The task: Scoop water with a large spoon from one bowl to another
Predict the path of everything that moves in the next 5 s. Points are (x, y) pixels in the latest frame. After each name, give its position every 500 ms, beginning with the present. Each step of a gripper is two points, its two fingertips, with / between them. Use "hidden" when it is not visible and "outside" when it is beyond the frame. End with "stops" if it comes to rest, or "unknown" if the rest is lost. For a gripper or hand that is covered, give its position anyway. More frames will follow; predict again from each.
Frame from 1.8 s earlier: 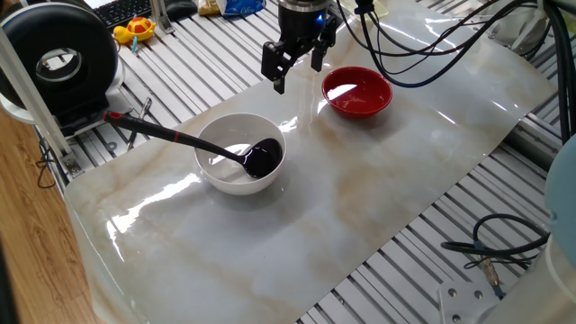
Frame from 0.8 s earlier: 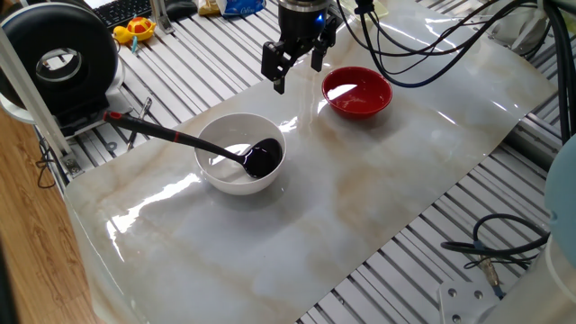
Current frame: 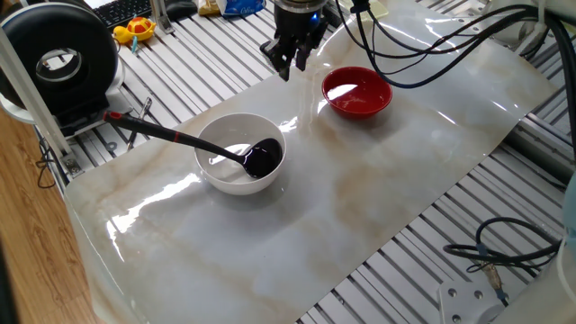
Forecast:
gripper: (291, 74)/(291, 73) (288, 68)/(289, 68) (291, 67)/(292, 67) (291, 67)/(292, 66) (295, 69)/(296, 69) (277, 78)/(280, 75) (249, 79)/(249, 79) (234, 84)/(241, 75) (220, 104)/(231, 88) (204, 118)/(215, 100) (187, 124)/(197, 107)

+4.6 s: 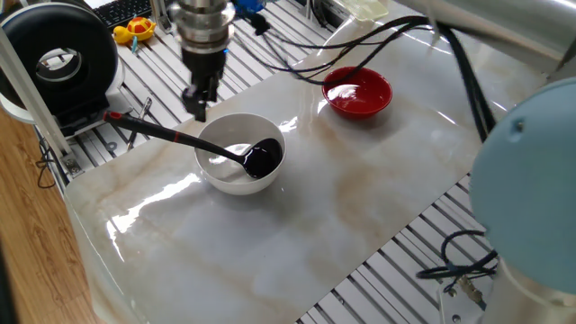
black ladle with red accents: (199, 144) (199, 144) (199, 144) (199, 144) (199, 144) (199, 144) (199, 144) (199, 144) (196, 137) (193, 130) (189, 127)
gripper: (199, 119)/(210, 102) (183, 126)/(194, 108) (166, 134)/(176, 117) (159, 136)/(169, 118) (156, 137)/(166, 118) (153, 140)/(162, 121) (151, 141)/(158, 126) (154, 135)/(154, 134) (149, 128)/(150, 127) (147, 119)/(148, 119) (142, 116)/(142, 115)

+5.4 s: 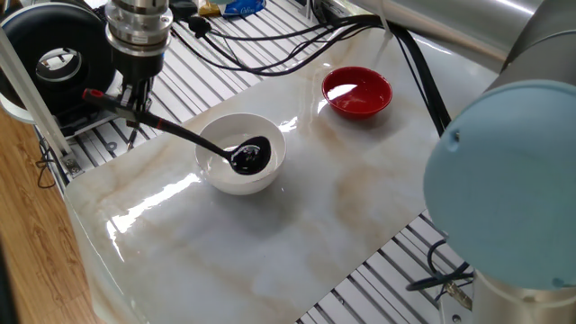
black ladle with red accents: (184, 132) (181, 138) (182, 140) (183, 141) (185, 140) (185, 132) (185, 125) (185, 122) (185, 120) stops
gripper: (136, 120)/(137, 120) (132, 128)/(132, 127) (132, 130)/(133, 130) (134, 131)/(135, 130) (135, 130)/(136, 130) (138, 121)/(139, 120) (138, 116)/(138, 115) (138, 114)/(138, 113) (136, 111)/(136, 111) (139, 110)/(139, 109) (141, 108)/(141, 108)

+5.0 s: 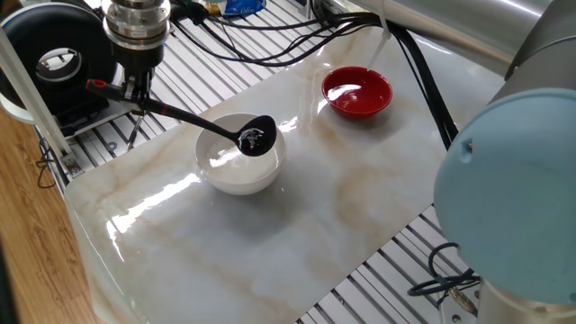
black ladle with red accents: (188, 118) (190, 115) (189, 107) (189, 100) (191, 96) (194, 93) (196, 91) (194, 92) stops
gripper: (141, 108)/(141, 108) (144, 105)/(144, 104) (141, 101)/(141, 101) (141, 90)/(141, 90) (140, 84)/(140, 84) (148, 81)/(148, 81) (149, 81)/(149, 80) (147, 82)/(147, 82) (143, 83)/(143, 83) (140, 84)/(140, 83) (145, 83)/(145, 83)

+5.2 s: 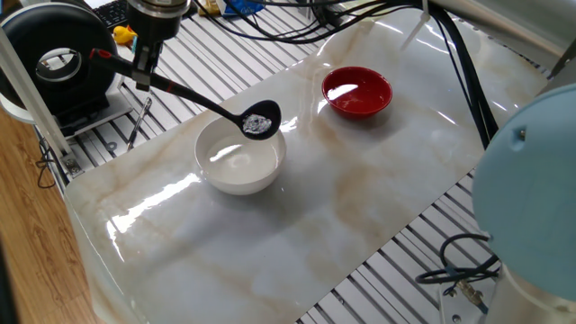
black ladle with red accents: (193, 95) (197, 95) (203, 96) (212, 96) (214, 96) (216, 97) (214, 97) stops
gripper: (145, 83)/(145, 83) (149, 84)/(149, 83) (159, 85)/(159, 85) (167, 87)/(167, 86) (170, 88)/(170, 87) (172, 88)/(172, 87) (170, 88)/(170, 88) (169, 88)/(169, 88) (167, 87)/(167, 87) (165, 85)/(166, 85) (169, 83)/(169, 82)

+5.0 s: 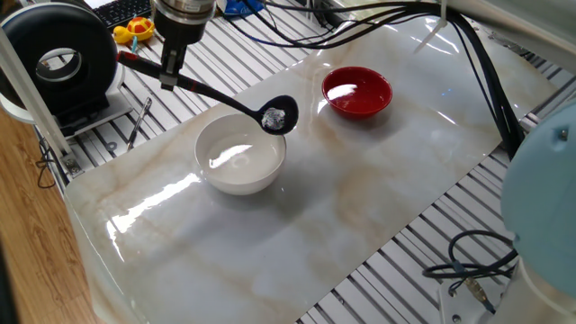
black ladle with red accents: (214, 93) (221, 90) (227, 88) (228, 87) (242, 85) (243, 85) (247, 84) (255, 82) (265, 79) (276, 76) (281, 76)
gripper: (169, 83)/(169, 82) (181, 80)/(181, 80) (182, 79)/(183, 78) (183, 77)/(183, 76) (197, 75)/(197, 75) (201, 74)/(201, 74) (202, 73)/(202, 72) (214, 71)/(214, 70) (218, 69)/(218, 68) (228, 67)/(228, 66) (240, 66)/(240, 65)

